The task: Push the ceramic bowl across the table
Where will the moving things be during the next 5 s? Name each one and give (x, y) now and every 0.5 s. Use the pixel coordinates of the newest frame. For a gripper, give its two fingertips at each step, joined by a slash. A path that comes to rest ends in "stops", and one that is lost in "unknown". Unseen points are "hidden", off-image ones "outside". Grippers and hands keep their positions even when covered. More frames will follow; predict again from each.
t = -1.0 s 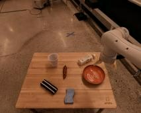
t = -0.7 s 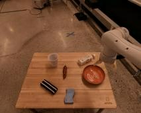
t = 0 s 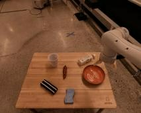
red ceramic bowl: (94, 75) (94, 75) (94, 75) (94, 75) (94, 75) (94, 75) (94, 75) (91, 74) (88, 73) (85, 73) (80, 75)
robot's right gripper: (112, 69)/(93, 65) (112, 69)/(93, 65) (112, 69)/(93, 65) (110, 70)/(92, 65) (105, 69)/(89, 66) (103, 71)/(88, 68) (101, 75)/(87, 71) (98, 76)/(84, 73) (93, 75)/(80, 73) (89, 75)/(76, 74) (84, 77)/(70, 77)

